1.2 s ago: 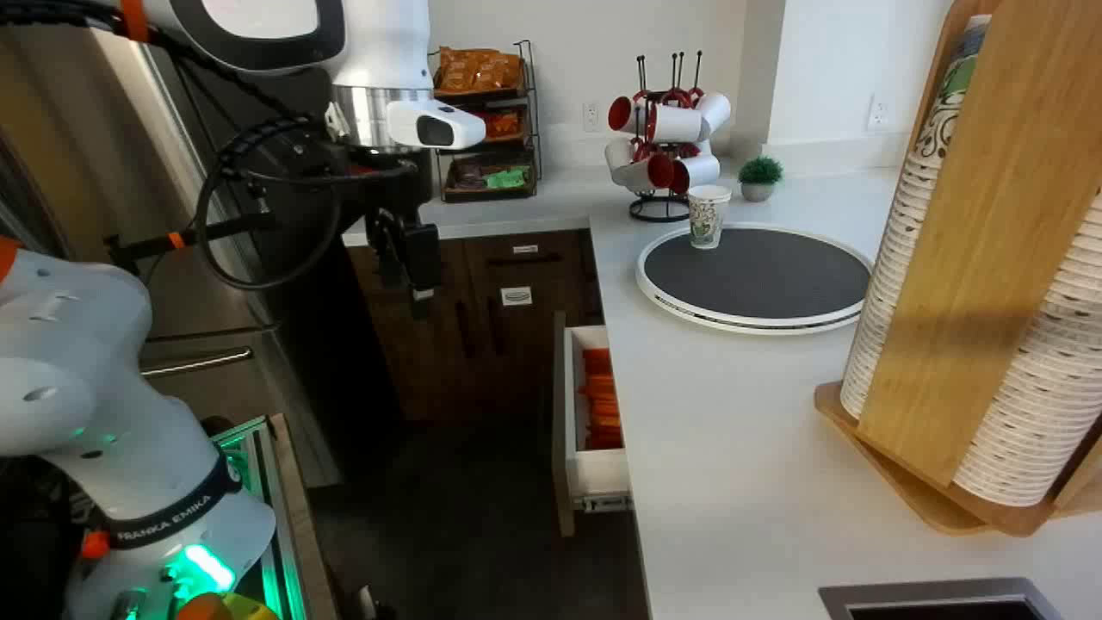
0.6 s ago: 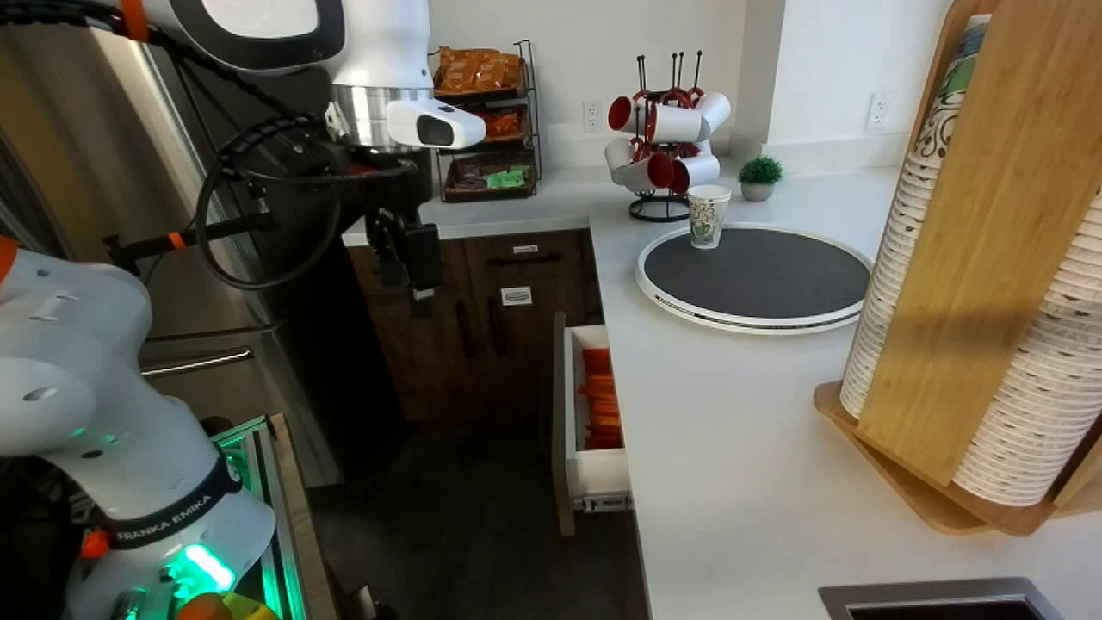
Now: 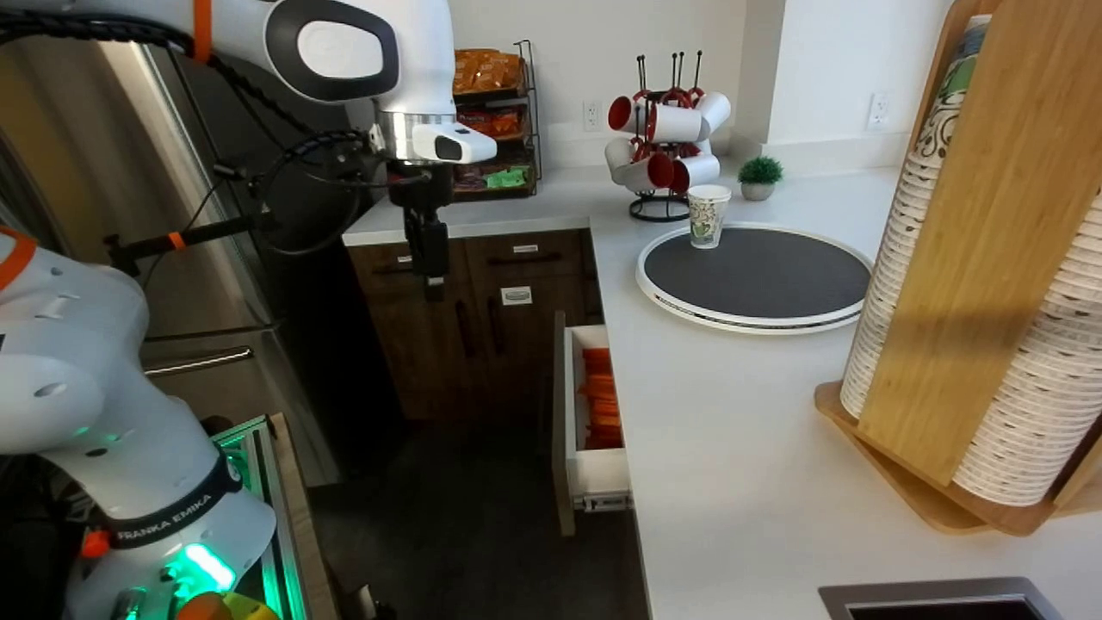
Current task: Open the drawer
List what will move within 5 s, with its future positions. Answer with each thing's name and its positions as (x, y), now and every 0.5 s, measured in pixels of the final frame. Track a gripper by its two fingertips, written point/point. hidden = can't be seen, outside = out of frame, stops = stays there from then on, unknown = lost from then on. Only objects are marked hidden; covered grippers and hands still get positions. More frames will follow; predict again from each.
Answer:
white drawer with brown front: (641, 410) (641, 410) (641, 410) (641, 410) (641, 410) (641, 410) (639, 410) (619, 411) (586, 413) (555, 415) (544, 415)
gripper: (437, 302)/(423, 278) (503, 308)/(500, 283) (536, 316)/(532, 290) (557, 325)/(549, 299) (575, 344)/(569, 330) (581, 351)/(581, 351) (578, 366)/(578, 365) (560, 367)/(560, 367) (522, 370)/(522, 370) (492, 372)/(492, 372) (486, 369)/(486, 369)

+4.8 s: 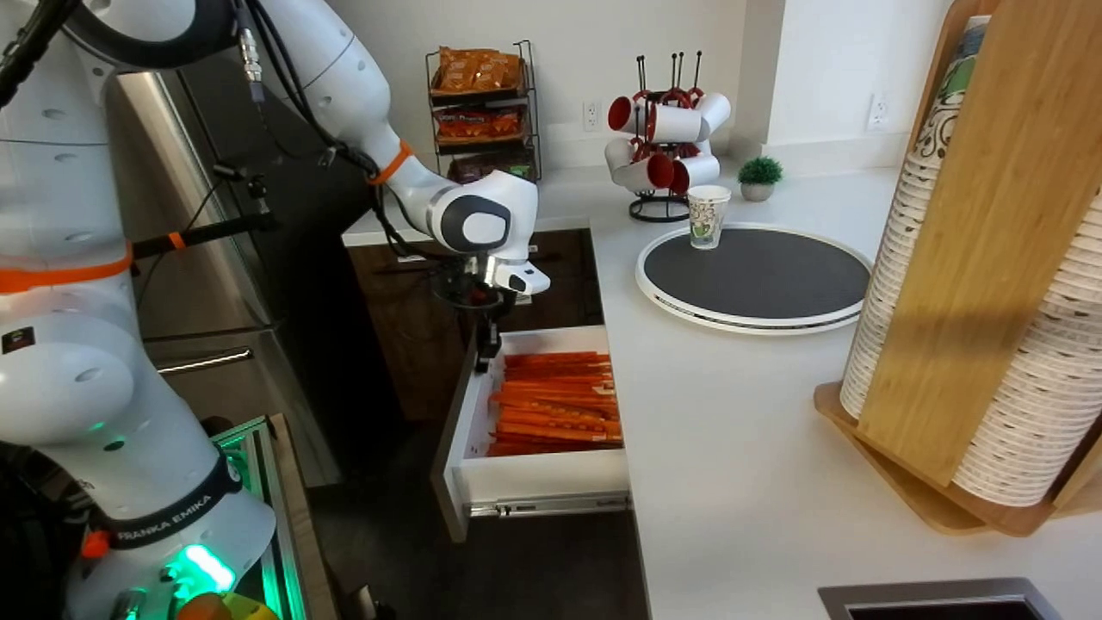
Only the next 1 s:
gripper: (483, 372)/(483, 372) (505, 355)/(505, 353) (529, 320)/(525, 303)

